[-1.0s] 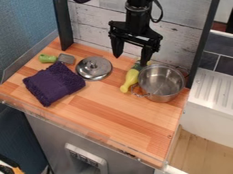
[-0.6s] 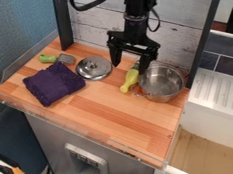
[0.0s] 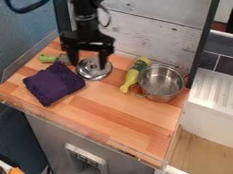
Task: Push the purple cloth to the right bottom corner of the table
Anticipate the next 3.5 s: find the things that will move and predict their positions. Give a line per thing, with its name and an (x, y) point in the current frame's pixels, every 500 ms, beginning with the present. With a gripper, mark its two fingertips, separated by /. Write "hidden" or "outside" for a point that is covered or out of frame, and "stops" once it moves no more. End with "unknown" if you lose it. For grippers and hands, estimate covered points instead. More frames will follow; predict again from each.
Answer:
purple cloth: (54, 83) (54, 83) (54, 83) (55, 86) (67, 93) (94, 105) (122, 118) (136, 125)
yellow bottle with green label: (135, 73) (135, 73) (135, 73) (135, 73) (134, 73) (131, 74) (129, 74) (127, 74)
black robot gripper: (74, 65)/(102, 69) (46, 67)/(74, 68) (28, 76)/(55, 76) (32, 88)/(57, 87) (44, 96)/(69, 96) (71, 109)/(97, 113) (98, 122)/(124, 130) (112, 129)/(139, 141)

